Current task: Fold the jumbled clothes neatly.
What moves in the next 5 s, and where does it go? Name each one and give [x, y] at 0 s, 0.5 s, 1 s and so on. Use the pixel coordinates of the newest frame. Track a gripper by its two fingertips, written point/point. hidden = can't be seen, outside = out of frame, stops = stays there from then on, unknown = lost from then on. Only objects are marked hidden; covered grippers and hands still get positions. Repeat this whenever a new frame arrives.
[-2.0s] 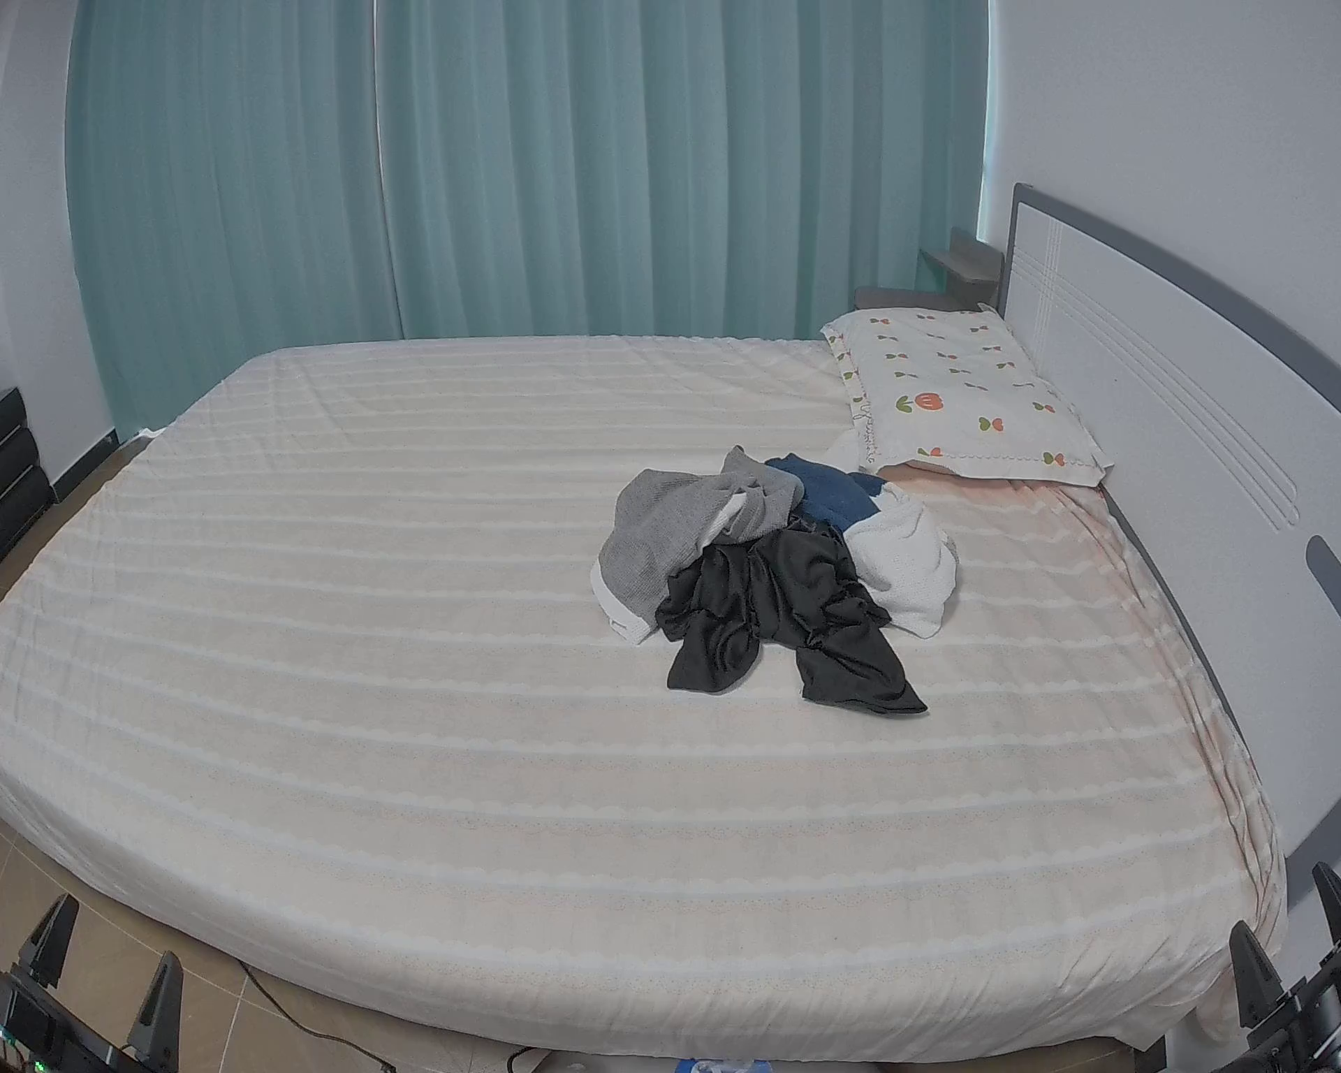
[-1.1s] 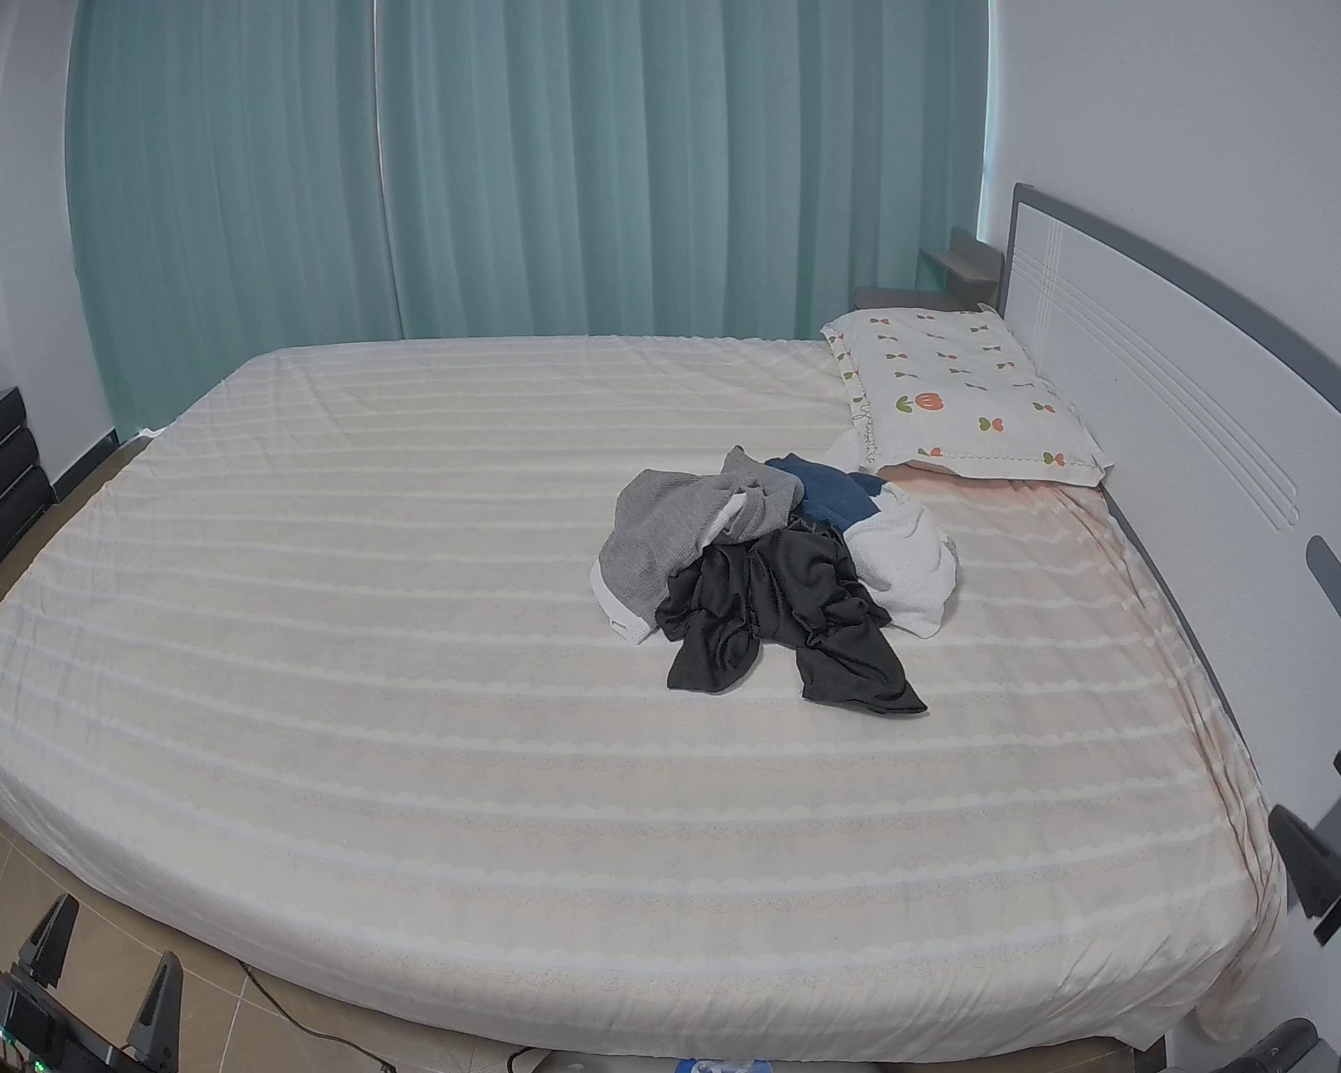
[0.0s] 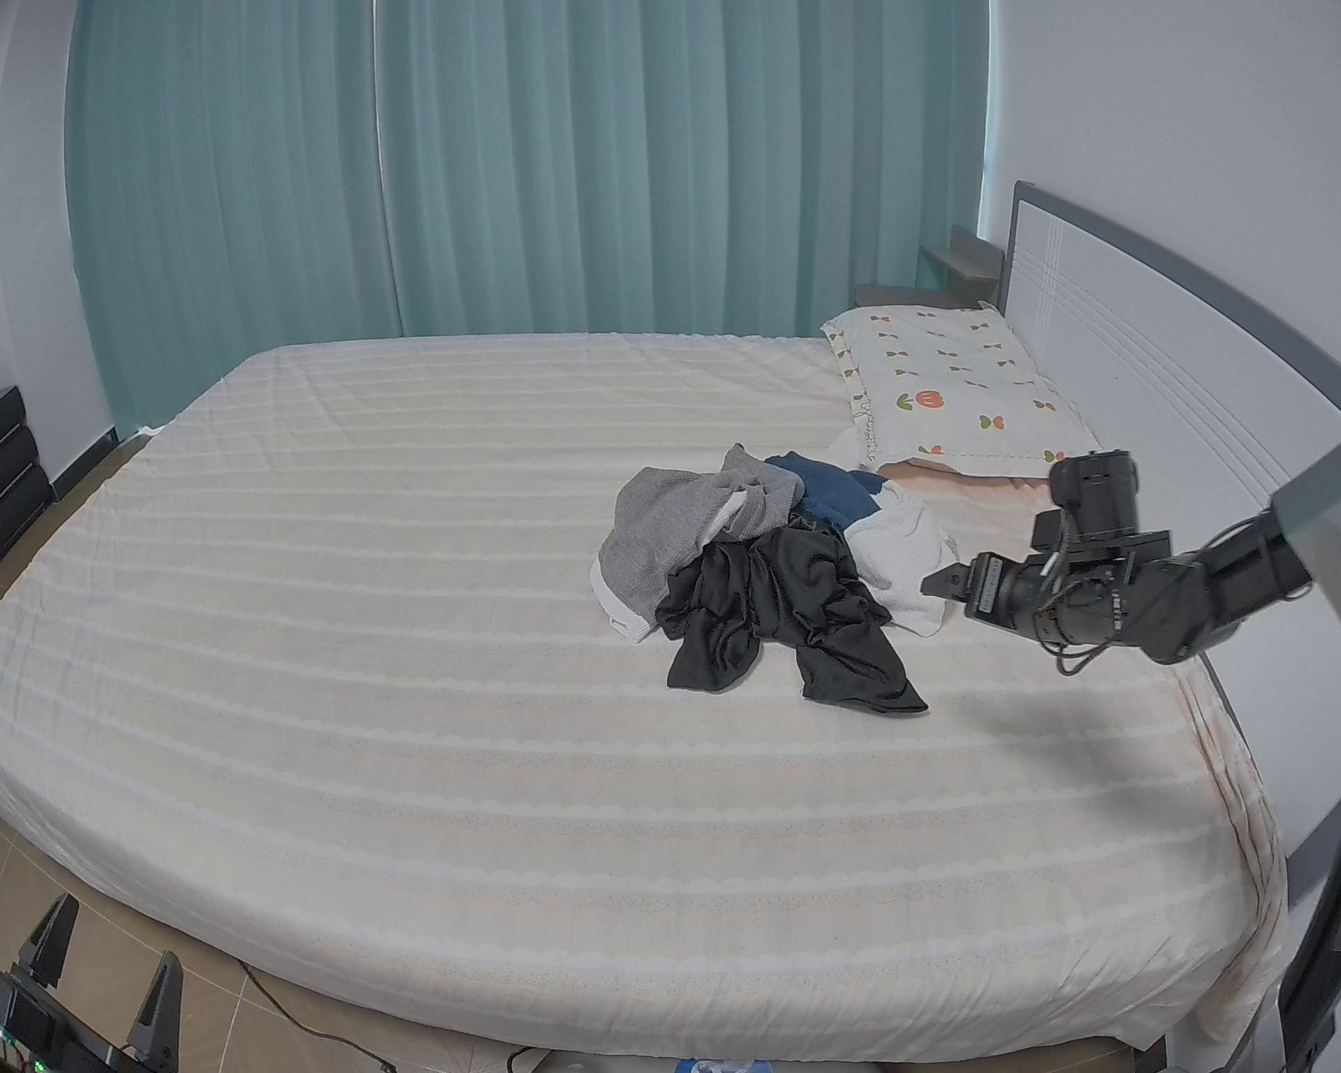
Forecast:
black T-shirt: [788, 618] [788, 618] [788, 618] [788, 620] [795, 630] [808, 646] [818, 669] [827, 700] [837, 729] [851, 750] [873, 747]
robot's left gripper: [73, 897]/[169, 953] [73, 897]/[169, 954] [73, 897]/[169, 954] [73, 897]/[169, 953] [73, 897]/[170, 954] [64, 885]/[162, 947] [60, 747]/[154, 836] [292, 729]/[401, 795] [576, 763]/[696, 817] [639, 786]/[749, 819] [638, 761]/[739, 771]
robot's right gripper: [926, 581]/[1006, 610] [863, 647]/[939, 672] [834, 671]/[908, 695] [867, 684]/[872, 685] [900, 714]/[905, 716] [955, 712]/[960, 713] [956, 685]/[960, 686] [979, 701]/[982, 700] [1003, 784]/[1006, 782] [1011, 746]/[1012, 742] [1018, 670]/[1018, 667]

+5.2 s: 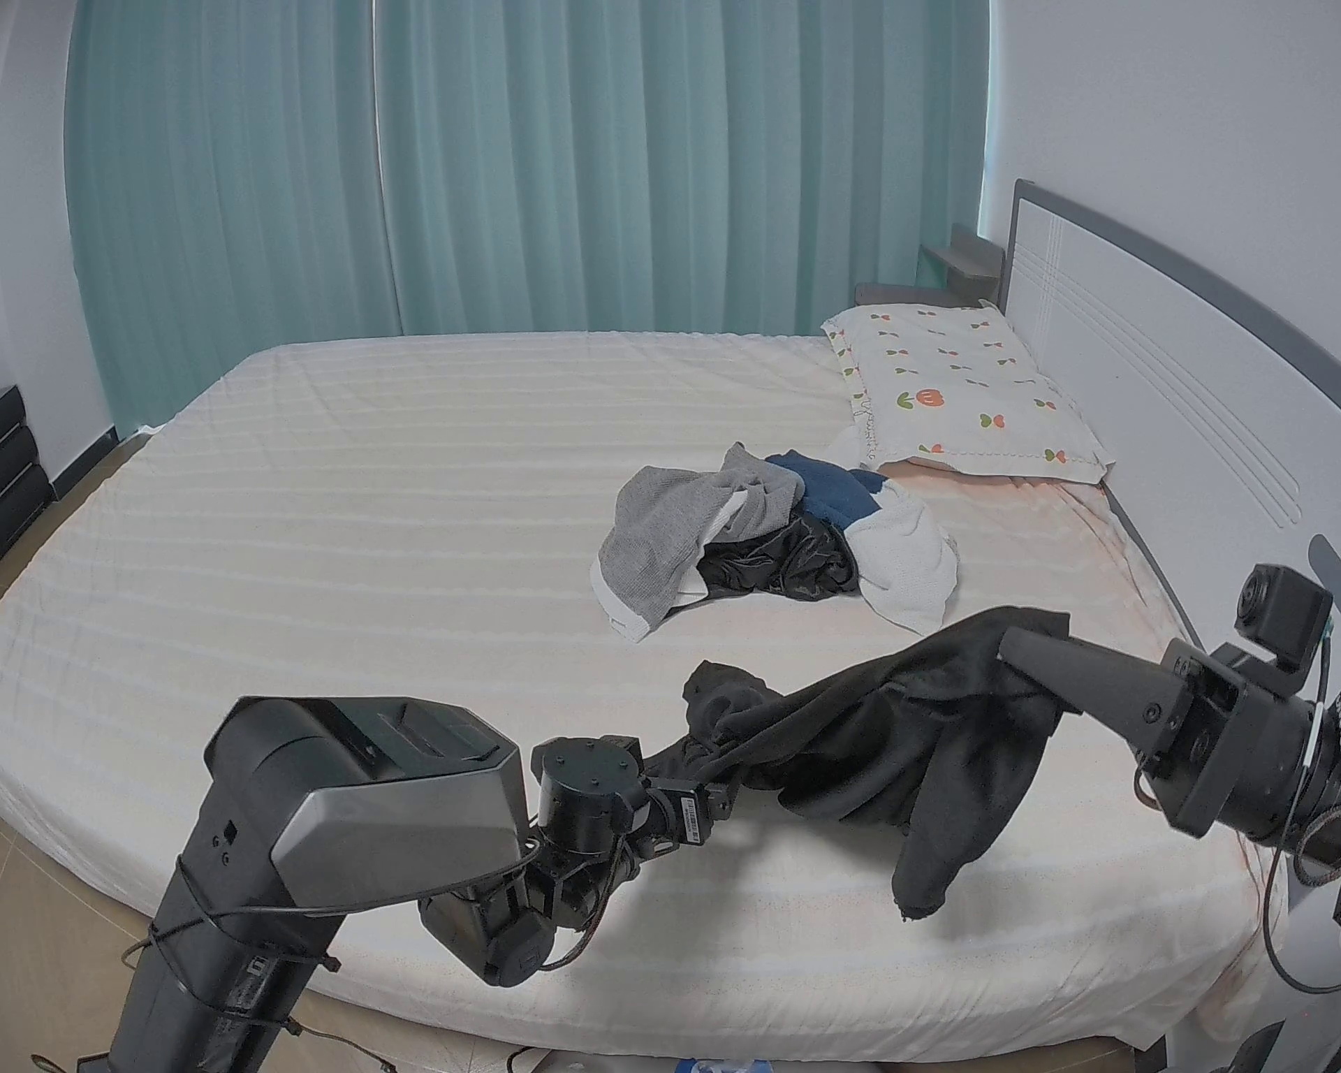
black T-shirt: [884, 740] [840, 713] [785, 692] [729, 671] [721, 713] [712, 754] [709, 751] [714, 742] stops
robot's left gripper: [637, 754]/[733, 761] [650, 733]/[656, 733] [584, 605]/[590, 603] [493, 533]/[499, 529] [487, 677]/[493, 674] [484, 717]/[489, 714] [461, 700]/[467, 696] [453, 683]/[458, 680] [444, 672]/[449, 668] stops
robot's right gripper: [1023, 622]/[1023, 620] [1015, 589]/[1017, 589] [974, 497]/[978, 500] [969, 476]/[974, 479] [939, 606]/[944, 608] [926, 635]/[931, 637] [923, 638]/[928, 640] [928, 627]/[933, 629] [932, 610]/[937, 612] stops

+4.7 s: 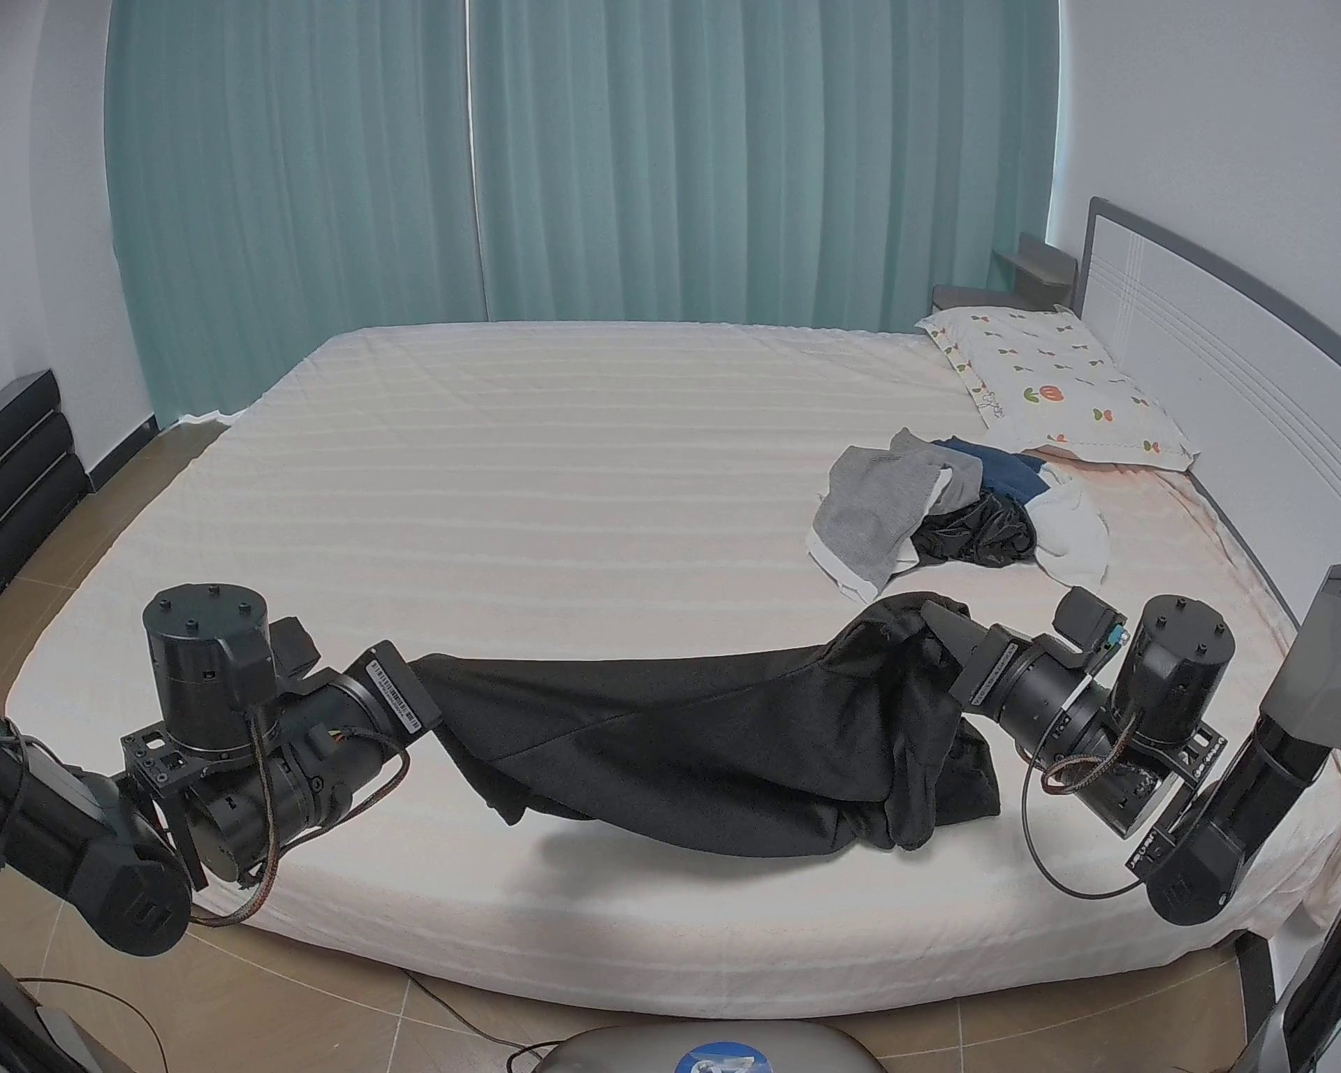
black T-shirt: [723, 734] [723, 738] [725, 740] [731, 740] [746, 698] [762, 612] [776, 564] [784, 601] [780, 670] [769, 753] [760, 801]
robot's left gripper: [440, 670]/[445, 666] [439, 669]/[444, 665] [441, 672]/[446, 668] [450, 683]/[455, 680] [444, 662]/[449, 658] [391, 516]/[396, 510] [422, 431]/[427, 425] [503, 453]/[508, 448] [544, 493]/[548, 488] [555, 568]/[560, 563] [496, 638]/[559, 574]
robot's right gripper: [935, 602]/[940, 604] [935, 600]/[940, 602] [936, 601]/[941, 603] [942, 611]/[947, 613] [989, 545]/[993, 547] [1122, 324]/[1125, 329] [1131, 203]/[1135, 210] [1055, 266]/[1059, 271] [1018, 328]/[1023, 332] [973, 443]/[978, 446] [925, 530]/[989, 566]

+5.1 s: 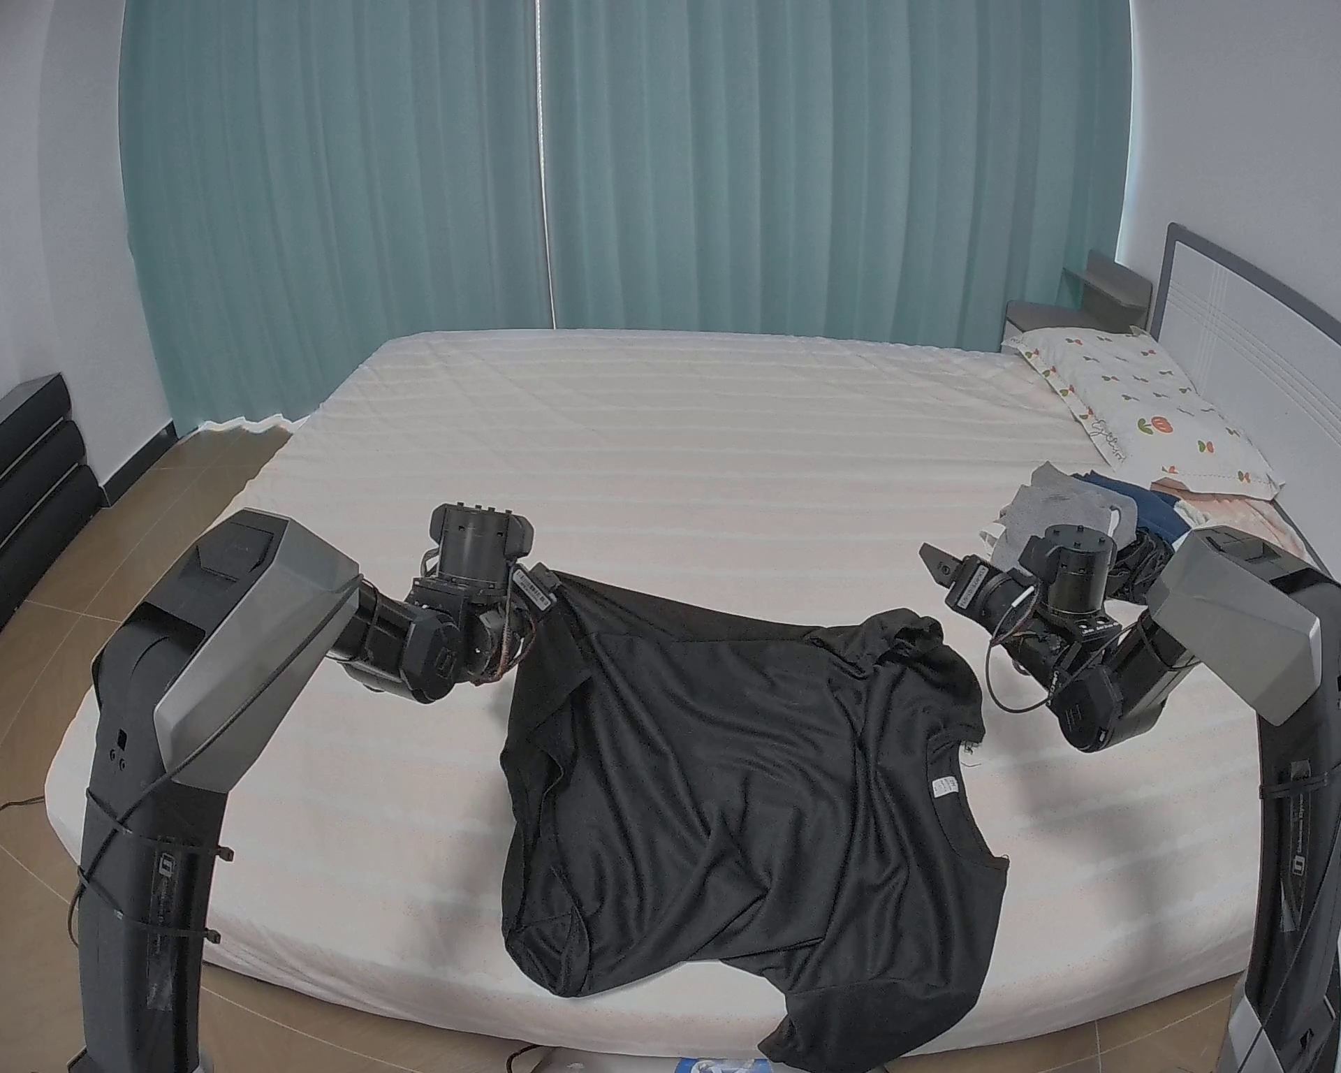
black T-shirt: [758, 809] [758, 813] [756, 805] [754, 796] [751, 774] [750, 765] stops
robot's left gripper: [481, 643]/[543, 581] [441, 661]/[505, 604] [438, 761]/[503, 694] [483, 853]/[551, 785] [507, 846]/[583, 790] [546, 844]/[627, 793] [554, 849]/[606, 826] [511, 850]/[516, 848] [430, 813]/[434, 810] [404, 796]/[407, 793] [404, 818]/[408, 816]
robot's right gripper: [935, 545]/[998, 580] [957, 653]/[1018, 685] [970, 770]/[1028, 799] [982, 820]/[1037, 848] [975, 834]/[1031, 860] [970, 833]/[1027, 858] [969, 833]/[1026, 858] [968, 837]/[1025, 862] [934, 854]/[995, 873] [937, 850]/[977, 861] [1032, 831]/[1035, 832]

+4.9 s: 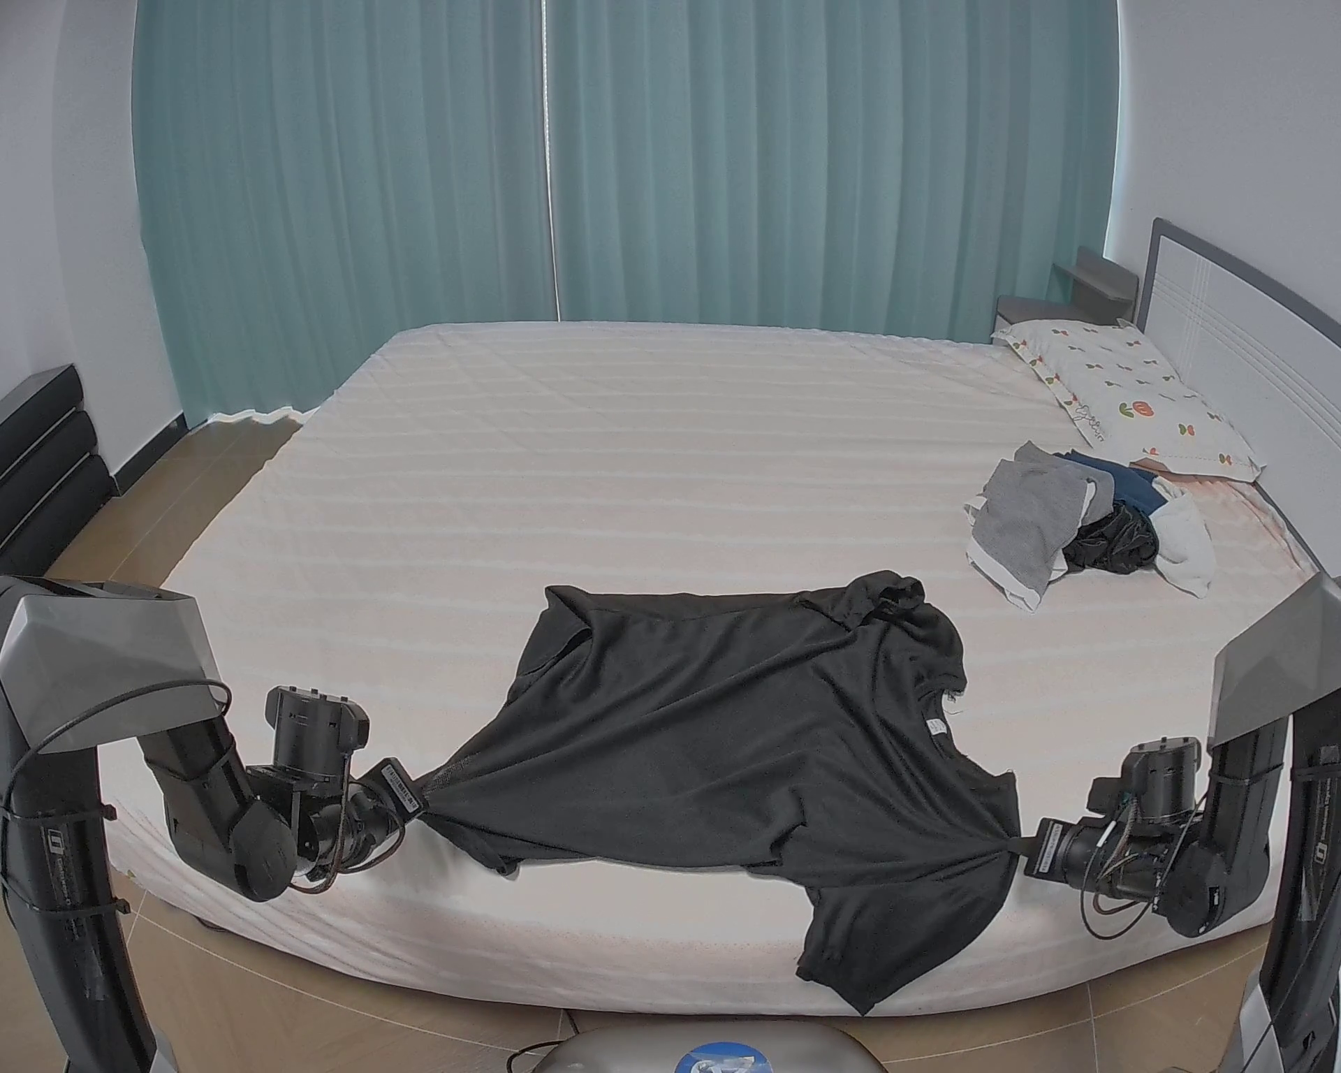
black T-shirt: [750, 757] [761, 762] [760, 776] [758, 777] [761, 778] [776, 781] [785, 808] [788, 839] stops
robot's left gripper: [403, 804]/[407, 801] [415, 882]/[419, 880] [419, 890]/[424, 889] [386, 895]/[458, 871] [382, 834]/[463, 787] [380, 822]/[457, 771] [408, 808]/[476, 744] [433, 785]/[496, 714] [517, 738]/[585, 674] [557, 755]/[630, 700] [565, 718]/[570, 714]
robot's right gripper: [1018, 836]/[1022, 837] [1063, 834]/[1067, 834] [1073, 847]/[1076, 847] [1036, 845]/[1088, 843] [1023, 788]/[1082, 805] [1020, 779]/[1078, 799] [1019, 778]/[1078, 798] [1016, 783]/[1074, 803] [1013, 794]/[1071, 814] [1009, 803]/[1068, 823] [1008, 807]/[1067, 827]

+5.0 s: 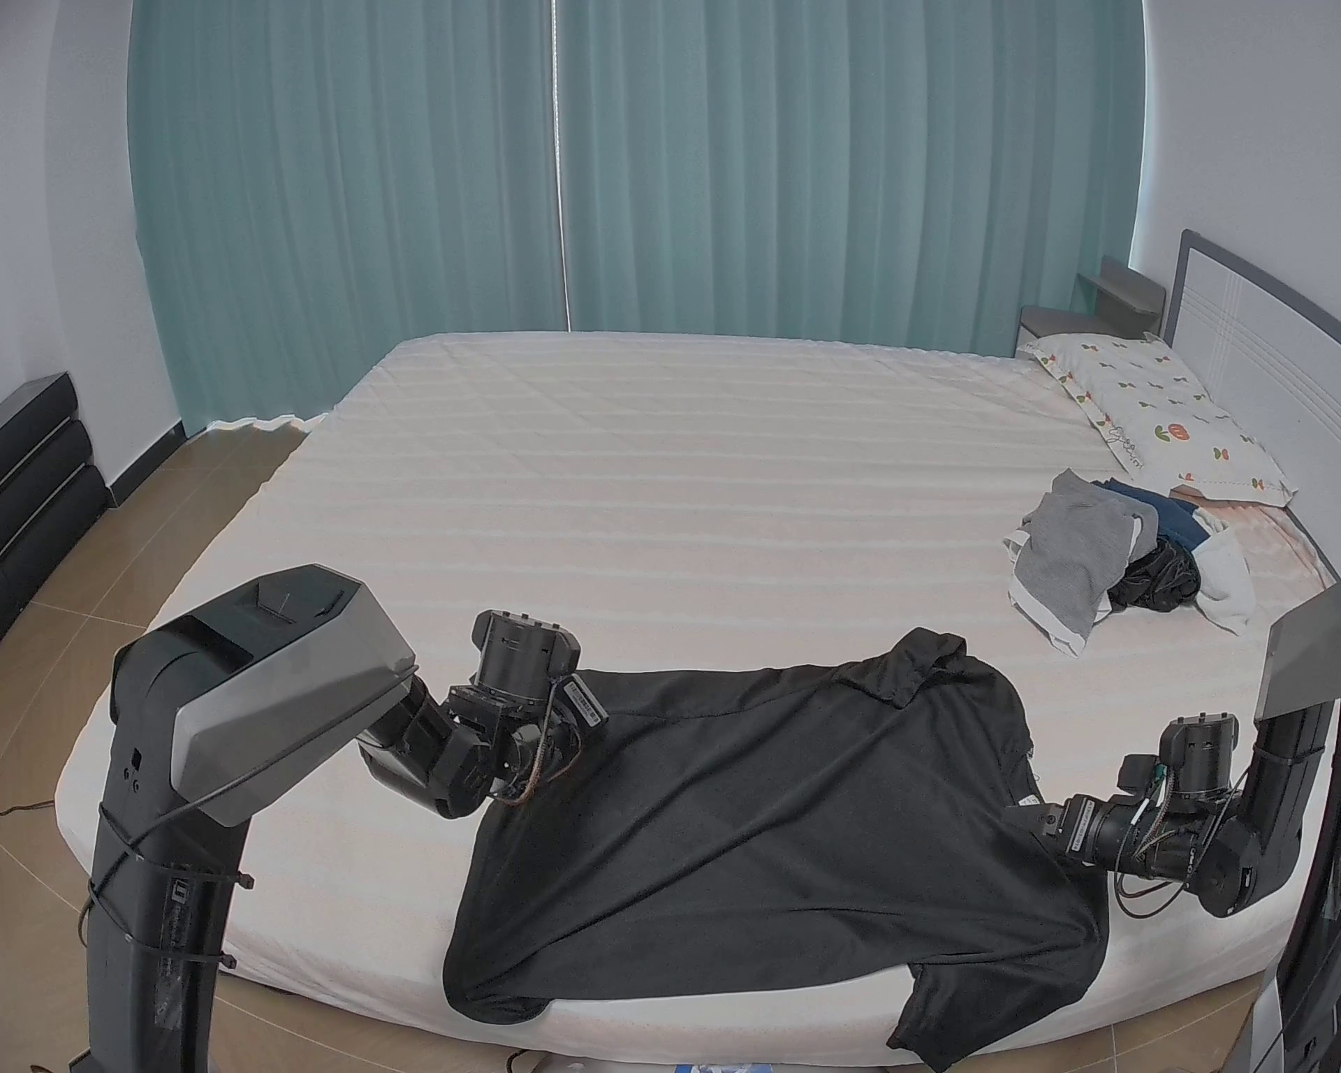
black T-shirt: [788, 847] [780, 838] stops
robot's left gripper: [565, 718]/[570, 714] [495, 639]/[499, 635] [455, 630]/[458, 627] [434, 665]/[477, 602] [435, 661]/[454, 577] [434, 669]/[453, 582] [437, 675]/[457, 588] stops
robot's right gripper: [1008, 807]/[1067, 827] [1008, 808]/[1067, 828] [1007, 804]/[1066, 823] [1010, 787]/[1065, 811] [1010, 761]/[1061, 791] [1005, 718]/[1053, 758] [944, 640]/[1001, 680] [914, 649]/[977, 679] [955, 647]/[959, 650] [982, 636]/[988, 641] [956, 566]/[1004, 619]

